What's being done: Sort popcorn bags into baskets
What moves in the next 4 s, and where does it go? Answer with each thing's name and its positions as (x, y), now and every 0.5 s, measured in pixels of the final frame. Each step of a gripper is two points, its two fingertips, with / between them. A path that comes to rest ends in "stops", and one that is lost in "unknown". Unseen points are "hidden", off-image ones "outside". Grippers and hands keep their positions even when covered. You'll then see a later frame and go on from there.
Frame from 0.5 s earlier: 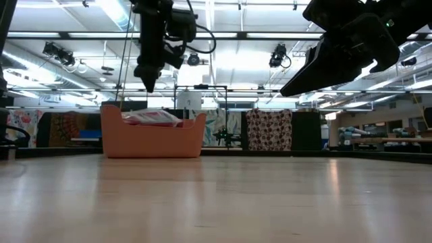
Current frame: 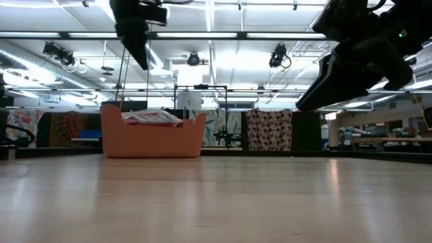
robot's left gripper: (147, 70)/(147, 70) (149, 73)/(149, 71) (154, 81)/(153, 80) (140, 75)/(138, 72) (127, 74)/(125, 71) (117, 59)/(111, 55) stops
robot's right gripper: (299, 109)/(297, 108) (304, 97)/(303, 97) (317, 75)/(317, 76) (325, 76)/(325, 77) (332, 60)/(332, 60) stops

